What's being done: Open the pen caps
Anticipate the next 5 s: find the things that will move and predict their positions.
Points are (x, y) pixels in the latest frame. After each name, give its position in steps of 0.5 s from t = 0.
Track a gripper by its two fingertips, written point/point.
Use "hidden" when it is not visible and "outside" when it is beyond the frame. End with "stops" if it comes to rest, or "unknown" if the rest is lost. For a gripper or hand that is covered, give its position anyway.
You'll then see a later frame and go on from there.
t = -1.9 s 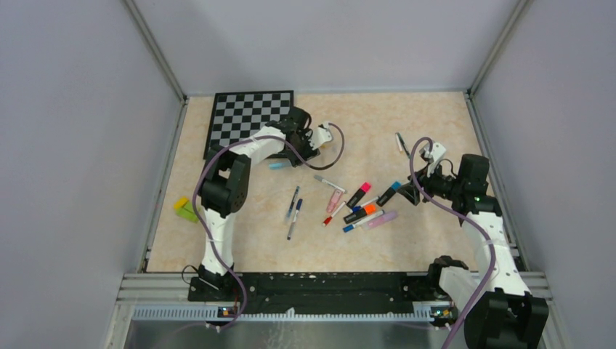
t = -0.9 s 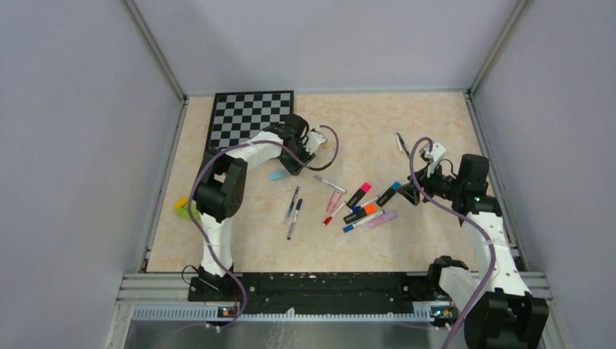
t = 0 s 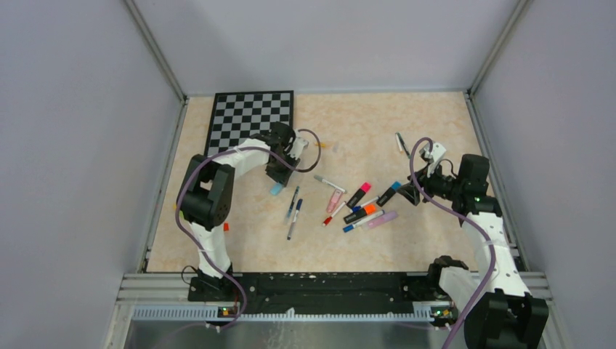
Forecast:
light blue highlighter: (281, 183) (284, 181) (317, 191) (349, 203) (362, 209) (367, 208) (368, 206) (370, 210) (372, 208) (377, 190) (388, 155)
light blue cap: (275, 190) (280, 190) (313, 203) (344, 217) (357, 224) (363, 221) (363, 220) (366, 224) (368, 221) (365, 218) (357, 222)
robot's left gripper: (281, 183)/(285, 186) (287, 181)/(291, 183) (319, 188)/(321, 190) (350, 203)/(352, 205) (363, 207)/(367, 210) (366, 203)/(371, 206) (346, 200)/(361, 219) (366, 216)/(372, 235) (373, 228)/(373, 228) (373, 204)/(374, 206) (362, 238)/(363, 241)
robot's right gripper: (397, 188)/(407, 178) (396, 188)/(406, 178) (389, 198)/(395, 184) (380, 198)/(383, 187) (365, 195)/(368, 189) (363, 192)/(364, 192) (367, 194)/(367, 193) (368, 200)/(368, 199) (369, 203)/(368, 201) (371, 174)/(371, 173) (382, 139)/(382, 137)

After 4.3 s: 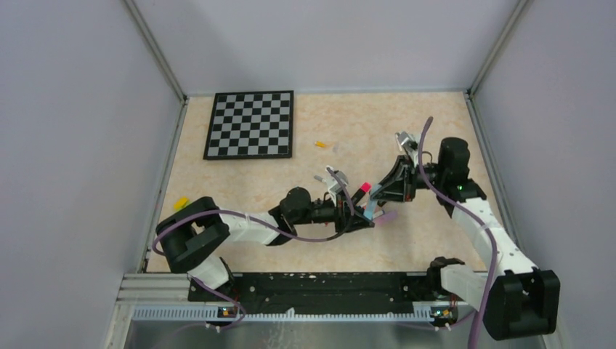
light blue highlighter: (372, 204) (383, 169) (397, 138) (417, 149) (422, 151) (425, 151) (426, 152) (426, 152) (419, 149) (414, 149) (410, 148)
light blue cap: (368, 217) (360, 221) (351, 218) hidden hidden hidden hidden (349, 150) stops
robot's left gripper: (373, 222)/(374, 224) (369, 220)/(370, 222) (352, 222)/(354, 225) (349, 160)/(353, 161) (348, 153)/(351, 154) (340, 150)/(350, 152) (330, 141)/(347, 147) (296, 175)/(315, 191) (286, 184)/(306, 201) (289, 192)/(309, 205) (291, 198)/(311, 206)
robot's right gripper: (370, 193)/(370, 192) (377, 155)/(377, 154) (398, 131)/(400, 129) (421, 146)/(423, 146) (427, 143)/(429, 143) (428, 143)/(430, 143) (438, 137)/(440, 137) (424, 146)/(426, 145) (412, 140)/(414, 140) (406, 144)/(412, 142) (408, 147)/(415, 144)

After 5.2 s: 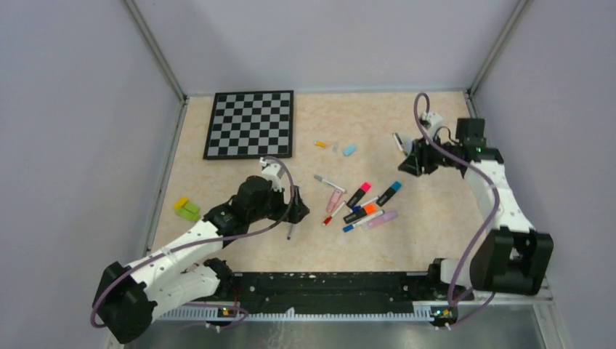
white marker: (330, 183) (330, 183) (330, 183) (330, 183) (331, 183) (331, 182) (334, 179) (340, 179) (341, 197) stops
small grey cap: (319, 177) (319, 177) (319, 177) (319, 177) (319, 176) (320, 175) (322, 173) (328, 171) (329, 187) stops
robot's left gripper: (286, 205)/(308, 210) (295, 196)/(317, 202) (290, 186)/(313, 192) (267, 194)/(290, 198) (263, 193)/(287, 196) (263, 195)/(287, 199) (277, 201)/(297, 205) (299, 202)/(314, 206) (322, 189)/(330, 192) (336, 183)/(338, 184) (337, 184)/(337, 184)
robot's right gripper: (399, 167)/(406, 162) (396, 183)/(405, 174) (369, 198)/(374, 185) (333, 182)/(337, 170) (331, 185)/(334, 177) (332, 183)/(334, 179) (332, 177)/(332, 177) (341, 173)/(341, 173) (340, 197)/(340, 197) (338, 194)/(337, 194) (338, 197)/(339, 188)

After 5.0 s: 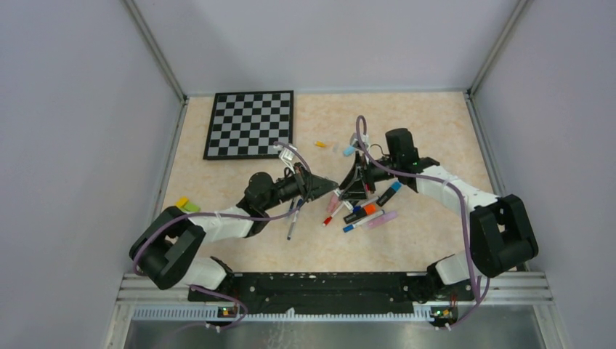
white marker: (343, 198) (345, 192) (345, 189) (344, 188) (340, 178) (347, 186) (414, 153) (421, 157) (422, 159) (426, 158) (431, 150)
small grey cap: (333, 187) (337, 179) (337, 176) (334, 175) (333, 164) hidden hidden hidden hidden hidden (363, 151)
robot's left gripper: (337, 183)/(337, 183) (340, 176)/(341, 177) (340, 169)/(342, 171) (339, 167)/(340, 168) (336, 156)/(337, 156) (296, 88)/(296, 88) (351, 132)/(352, 132) (374, 150)/(375, 151) (361, 150)/(366, 153) (358, 148)/(366, 152) (322, 139)/(346, 150)
robot's right gripper: (338, 197)/(339, 188) (336, 194)/(336, 194) (335, 192)/(335, 191) (335, 192)/(335, 192) (333, 185)/(333, 185) (340, 192)/(340, 192) (406, 153)/(407, 153) (416, 157)/(417, 157) (417, 157)/(418, 157) (422, 160)/(423, 160) (428, 149)/(429, 149)

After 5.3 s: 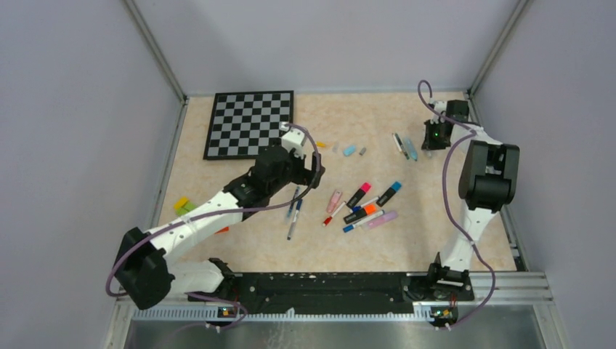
thin translucent blue pen: (293, 202) (293, 202) (293, 202) (293, 202) (293, 202) (293, 202) (292, 202) (292, 202) (291, 202) (302, 197) (333, 209)
robot's left gripper: (299, 158)/(323, 168) (290, 167)/(315, 175) (289, 169)/(314, 176) (290, 176)/(312, 185) (288, 200)/(311, 206) (283, 203)/(303, 207) (284, 201)/(293, 202) (289, 204)/(295, 206) (291, 205)/(291, 205) (298, 195)/(298, 195) (340, 215)/(340, 215)
robot's right gripper: (424, 148)/(425, 148) (420, 148)/(423, 148) (420, 148)/(424, 148) (423, 135)/(429, 134) (400, 168)/(403, 167) (395, 178)/(397, 176) (397, 179)/(399, 177) (397, 179)/(399, 177) (397, 179)/(399, 177) (392, 192)/(396, 183) (385, 219)/(380, 199)

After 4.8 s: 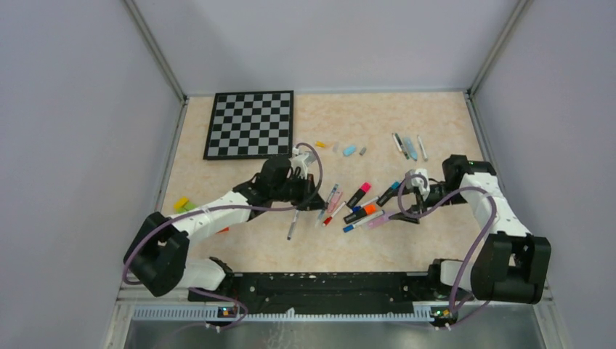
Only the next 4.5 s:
thin translucent blue pen: (327, 204) (345, 217) (363, 230) (363, 235) (364, 236) (366, 222) (368, 207) (369, 200) stops
robot's left gripper: (327, 206)/(327, 206) (355, 229)/(355, 229) (365, 232)/(365, 232) (366, 231)/(366, 231) (358, 218)/(365, 221) (329, 196)/(343, 206) (306, 201)/(319, 206) (320, 201)/(333, 207) (325, 199)/(338, 207) (334, 198)/(347, 206)
robot's right gripper: (388, 217)/(386, 197) (374, 217)/(367, 202) (371, 225)/(366, 218) (368, 225)/(367, 224) (368, 230)/(367, 229) (371, 226)/(371, 225) (370, 212)/(370, 212) stops

